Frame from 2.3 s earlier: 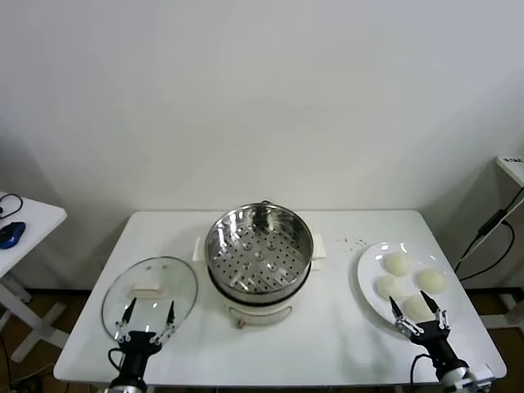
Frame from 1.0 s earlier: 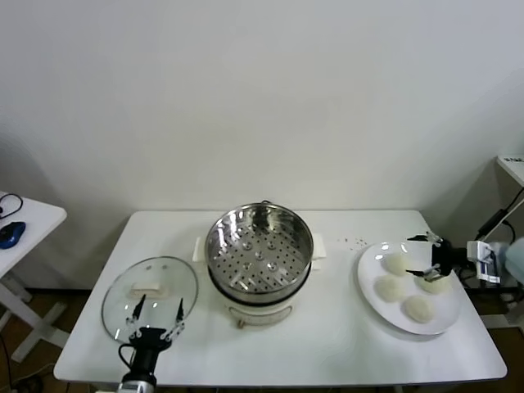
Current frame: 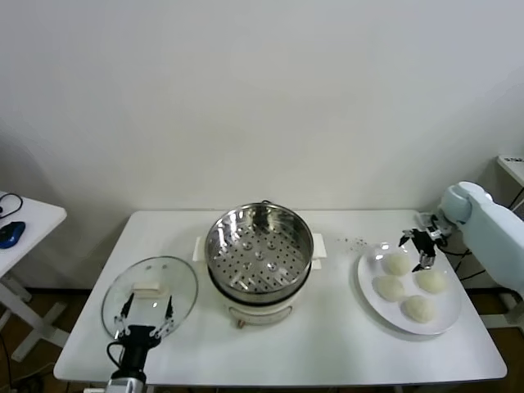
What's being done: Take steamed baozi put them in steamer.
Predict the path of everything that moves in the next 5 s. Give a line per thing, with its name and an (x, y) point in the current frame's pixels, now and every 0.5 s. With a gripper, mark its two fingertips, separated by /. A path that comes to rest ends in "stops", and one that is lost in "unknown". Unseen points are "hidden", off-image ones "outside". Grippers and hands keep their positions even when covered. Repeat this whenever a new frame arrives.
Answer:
white baozi: (397, 264) (397, 264) (396, 263) (391, 255) (380, 236) (346, 209) (299, 208) (267, 224) (262, 231) stops
robot's right gripper: (397, 249)/(409, 274) (392, 252)/(404, 276) (390, 254)/(402, 277) (389, 254)/(400, 274) (371, 228)/(384, 249) (322, 192)/(343, 210) (272, 211)/(298, 221) (249, 227)/(275, 232) (247, 234)/(273, 238) (244, 236)/(273, 239) (253, 220)/(284, 225)

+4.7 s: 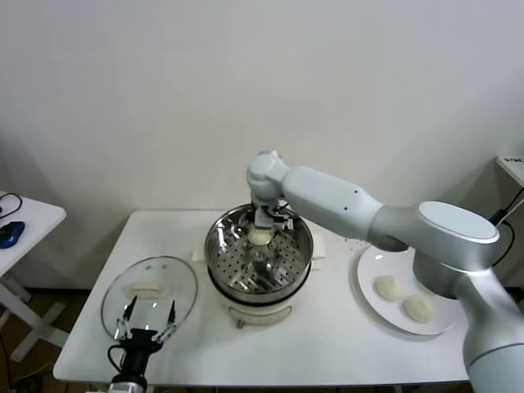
white baozi: (390, 287) (390, 287) (390, 287) (390, 287) (390, 287) (390, 287) (390, 287) (390, 287) (390, 287) (385, 267) (349, 218)
robot's right gripper: (246, 233)/(275, 236) (268, 208)/(299, 218) (335, 208)/(356, 233) (371, 248)/(386, 276) (382, 268)/(395, 296) (384, 275)/(396, 302) (383, 277)/(394, 304) (383, 278)/(393, 302) (383, 277)/(392, 300) (377, 253)/(385, 276) (335, 194)/(339, 217)

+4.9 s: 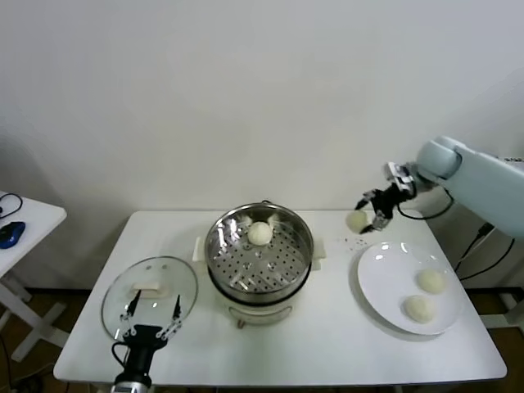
white baozi: (358, 221) (291, 197) (244, 227) (235, 247) (236, 254) (237, 258) stops
robot's left gripper: (138, 293)/(176, 297) (144, 287)/(182, 291) (148, 288)/(185, 294) (147, 287)/(184, 293) (146, 288)/(183, 293) (146, 288)/(183, 293) (144, 286)/(181, 292) (140, 285)/(177, 290) (146, 285)/(184, 290) (147, 290)/(184, 296) (145, 292)/(182, 298)
robot's right gripper: (343, 200)/(347, 223) (274, 188)/(276, 211) (235, 225)/(238, 248) (232, 241)/(236, 264) (234, 245)/(239, 268) (234, 245)/(241, 272) (253, 224)/(264, 251) (328, 219)/(345, 246) (388, 259)/(405, 288) (408, 287)/(425, 317) (410, 293)/(428, 323)

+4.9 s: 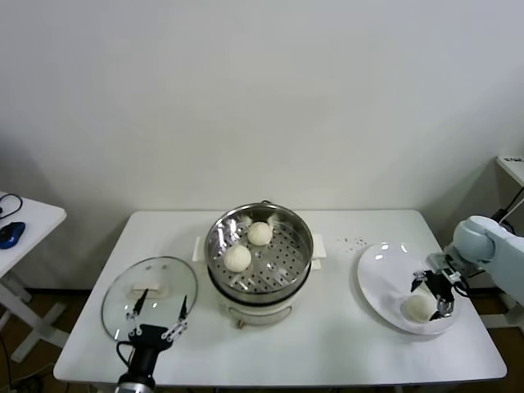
white baozi: (419, 308) (419, 308) (416, 304) (401, 281) (358, 242) (310, 239) (273, 262) (269, 268) (266, 273) (263, 279) (262, 278)
robot's right gripper: (410, 292)/(428, 322) (409, 296)/(427, 325) (408, 297)/(423, 321) (387, 273)/(403, 297) (334, 223)/(360, 238) (281, 243)/(310, 247) (255, 269)/(284, 267) (245, 283)/(272, 278) (245, 285)/(273, 280) (248, 287)/(277, 281) (245, 279)/(278, 272)

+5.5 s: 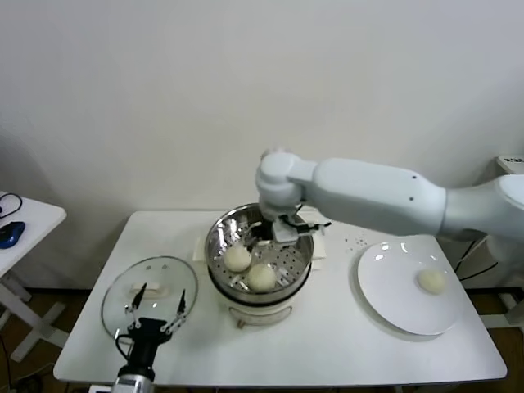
white baozi: (431, 281) (431, 281) (431, 281) (431, 281) (431, 281) (431, 281) (431, 280) (422, 268) (375, 227) (318, 214) (287, 230)
robot's left gripper: (144, 286)/(181, 291) (147, 283)/(184, 289) (152, 286)/(189, 293) (157, 286)/(193, 294) (156, 286)/(193, 294) (156, 286)/(193, 294) (156, 286)/(192, 294) (156, 287)/(193, 294) (161, 286)/(198, 294) (171, 283)/(208, 292) (170, 280)/(207, 289)
robot's right gripper: (254, 249)/(289, 249) (333, 220)/(360, 244) (403, 241)/(423, 270) (430, 261)/(446, 290) (430, 267)/(443, 295) (427, 268)/(438, 295) (427, 271)/(437, 294) (422, 261)/(430, 283) (371, 216)/(375, 238) (313, 204)/(316, 227) (283, 224)/(287, 246)

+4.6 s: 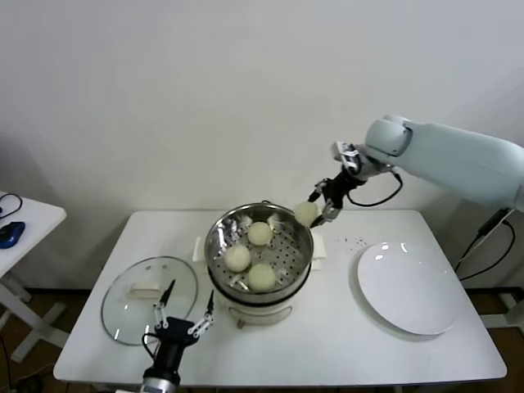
white baozi: (307, 214) (282, 234) (283, 243) (286, 248) stops
robot's left gripper: (172, 283)/(209, 292) (169, 280)/(207, 289) (170, 279)/(206, 288) (172, 277)/(209, 286) (174, 277)/(210, 286) (167, 276)/(203, 285) (163, 274)/(201, 282) (159, 275)/(197, 283) (150, 275)/(188, 283) (128, 270)/(159, 285) (138, 273)/(148, 294)
robot's right gripper: (305, 208)/(308, 230) (281, 228)/(286, 250) (283, 237)/(288, 258) (285, 241)/(291, 262) (283, 235)/(289, 260) (276, 221)/(282, 248) (292, 191)/(291, 220) (324, 168)/(305, 194) (377, 186)/(347, 202) (405, 233)/(373, 243) (410, 240)/(377, 250)

